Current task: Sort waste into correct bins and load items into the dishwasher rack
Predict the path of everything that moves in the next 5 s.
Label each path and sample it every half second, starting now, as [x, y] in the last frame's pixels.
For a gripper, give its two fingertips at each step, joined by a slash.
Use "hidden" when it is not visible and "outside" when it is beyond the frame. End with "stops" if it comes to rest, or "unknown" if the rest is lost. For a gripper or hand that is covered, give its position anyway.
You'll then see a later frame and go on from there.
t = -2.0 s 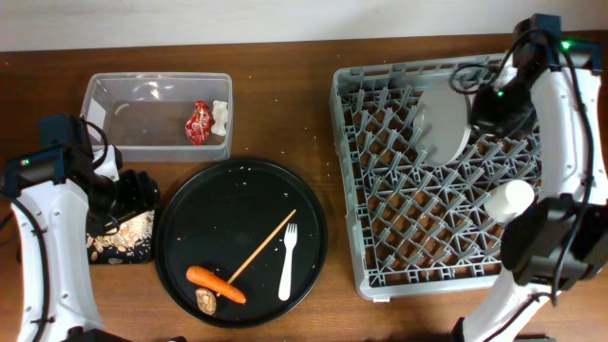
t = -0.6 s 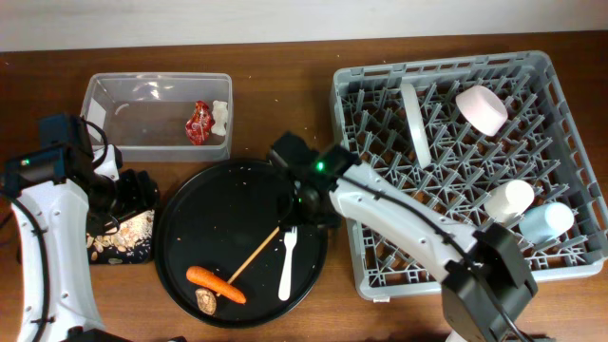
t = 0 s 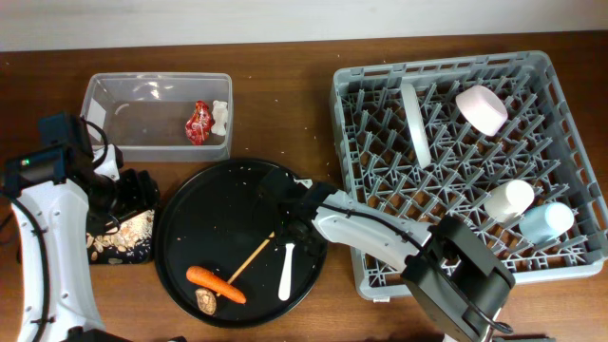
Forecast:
white plastic fork: [288, 261] [294, 261] [311, 228] [342, 224] [372, 220] stops
wooden chopstick: [257, 253] [256, 253] [258, 258] [258, 258] [258, 258] [266, 262] [273, 266] [322, 241] [378, 207] [361, 218] [361, 218]
robot's left gripper: [124, 220]/[161, 201] [125, 220]/[161, 201] [125, 220]/[161, 202] [125, 221]/[161, 202] [125, 221]/[161, 202] [126, 221]/[162, 202] [127, 220]/[163, 202] [127, 220]/[163, 202] [140, 231]/[174, 212] [161, 235]/[195, 217] [202, 283]/[245, 260]
robot's right gripper: [283, 234]/[308, 232] [291, 240]/[302, 239] [307, 199]/[317, 198] [359, 192]/[379, 188] [281, 204]/[308, 203] [258, 254]/[281, 256] [269, 255]/[273, 255] [331, 199]/[332, 198] [373, 186]/[376, 185] [377, 185]/[396, 183] [474, 181]/[500, 189]

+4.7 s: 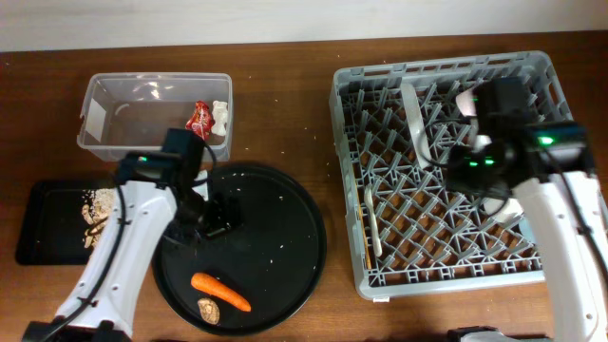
orange carrot: [219, 291] [222, 289] [227, 282] [218, 238] [85, 228] [95, 244] [94, 249] stops
brown food scrap: [209, 311] [210, 309] [215, 297] [218, 290] [218, 290] [218, 290] [218, 290] [218, 290] [218, 291] [214, 279] [175, 223]
round black tray: [238, 249] [242, 247] [249, 237] [253, 232] stops
robot's left gripper: [197, 247]/[242, 228] [203, 293]/[244, 268] [216, 277]/[234, 265] [213, 235]/[224, 229] [71, 229]/[77, 216] [84, 246]/[91, 235] [90, 240]/[107, 213] [198, 287]/[235, 268] [207, 294]/[241, 275] [219, 291]/[230, 285] [143, 216]/[152, 207]
robot's right gripper: [449, 178]/[475, 182] [474, 181]/[499, 189] [474, 183]/[499, 191] [474, 183]/[499, 191] [474, 183]/[499, 191] [474, 184]/[499, 192] stops

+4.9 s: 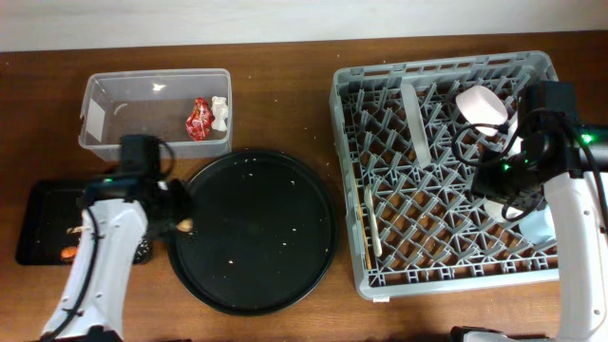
brown food scrap: [181, 223] [151, 220] [120, 217] hidden [107, 216] stops
robot's left gripper: [176, 219]/[186, 211] [94, 244]/[104, 228] [145, 206]/[175, 186] [169, 238]/[217, 229] [143, 248]/[200, 243] [143, 248]/[200, 243] [144, 249]/[200, 244] [144, 249]/[200, 244] [144, 249]/[200, 244] [140, 254]/[195, 246] [150, 215]/[204, 213]
robot's right gripper: [474, 188]/[499, 196] [474, 188]/[499, 196] [463, 186]/[496, 196] [423, 189]/[473, 190] [445, 239]/[501, 237] [446, 239]/[503, 237] [433, 205]/[486, 199] [430, 208]/[481, 202] stops

